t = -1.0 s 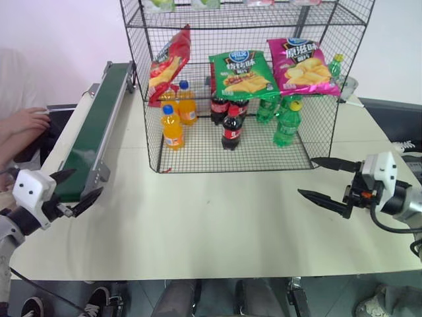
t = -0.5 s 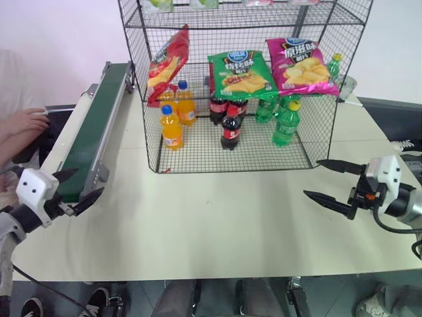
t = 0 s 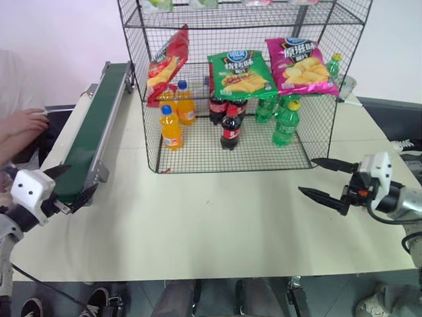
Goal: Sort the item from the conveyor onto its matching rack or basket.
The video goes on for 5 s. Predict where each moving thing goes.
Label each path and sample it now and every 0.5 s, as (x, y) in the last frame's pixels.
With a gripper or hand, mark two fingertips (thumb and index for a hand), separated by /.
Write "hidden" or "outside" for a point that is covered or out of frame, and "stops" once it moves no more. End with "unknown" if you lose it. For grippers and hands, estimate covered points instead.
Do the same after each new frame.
red chip bag: (168, 66) (168, 66) (166, 59) (84, 46) (114, 68) (106, 84) (99, 99) (89, 119) (79, 143) (69, 166) (64, 181)
left gripper: (71, 165)/(98, 184) (57, 157)/(70, 177) (42, 165)/(65, 191) (30, 186)/(51, 209) (28, 188)/(51, 210) (33, 187)/(54, 209) (38, 186)/(58, 209) (42, 185)/(61, 208) (42, 185)/(61, 208) (43, 184)/(61, 207) (49, 185)/(60, 201)
right gripper: (311, 160)/(298, 187) (288, 157)/(276, 183) (256, 162)/(249, 193) (250, 161)/(243, 192) (250, 159)/(243, 190) (249, 159)/(242, 190) (248, 159)/(240, 190) (245, 162)/(239, 194) (242, 168)/(239, 203) (239, 173)/(239, 211) (237, 167)/(235, 204)
human hand: (45, 110)/(49, 120) (32, 51)/(40, 61) (140, 60)/(146, 66) (57, 42)/(64, 50) (105, 73)/(113, 81) outside outside outside outside outside outside

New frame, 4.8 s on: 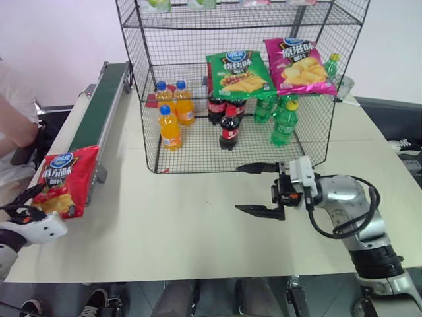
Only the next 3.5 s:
red chip bag: (65, 184) (64, 178) (96, 160) (134, 109) (167, 78) (178, 70) (181, 68) (182, 69)
left gripper: (46, 183)/(63, 206) (53, 189)/(56, 194) (82, 162)/(84, 168) (118, 106)/(120, 112) (152, 75)/(154, 81) (165, 71)/(168, 76) (163, 52)/(176, 77) (162, 64)/(177, 92)
right gripper: (236, 168)/(235, 206) (238, 166)/(235, 202) (268, 144)/(259, 177) (284, 133)/(271, 164) (288, 125)/(272, 151) (285, 120)/(266, 144) (284, 122)/(265, 147) (285, 123)/(266, 148)

